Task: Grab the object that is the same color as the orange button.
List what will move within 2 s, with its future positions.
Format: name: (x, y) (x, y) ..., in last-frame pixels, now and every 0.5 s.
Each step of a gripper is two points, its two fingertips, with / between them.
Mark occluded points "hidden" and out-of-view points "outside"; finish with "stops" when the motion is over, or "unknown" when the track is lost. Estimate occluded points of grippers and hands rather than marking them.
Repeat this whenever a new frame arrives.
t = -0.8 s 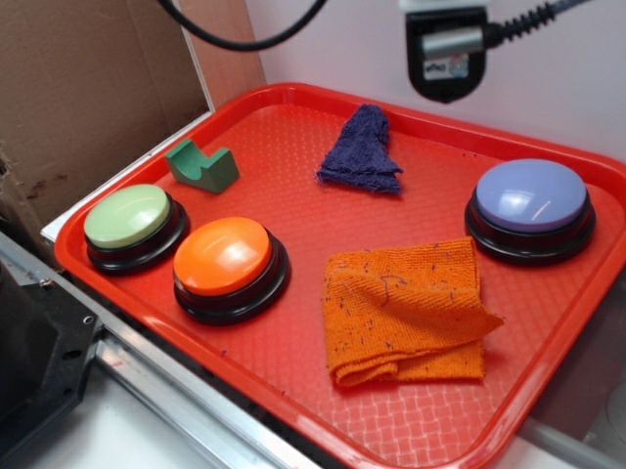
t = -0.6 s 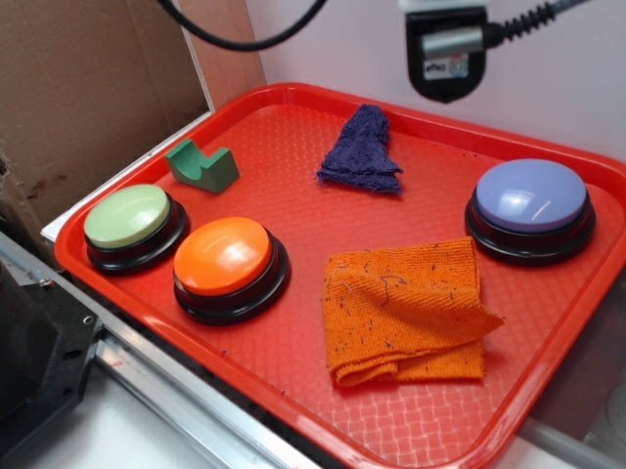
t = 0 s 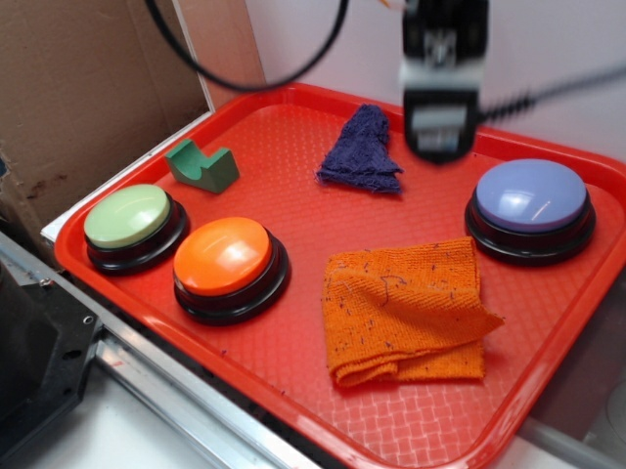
robot's right gripper: (462, 62)/(458, 126) (470, 248)/(427, 297) (451, 293)/(412, 339) (428, 309)/(415, 344) (439, 292)/(435, 310)

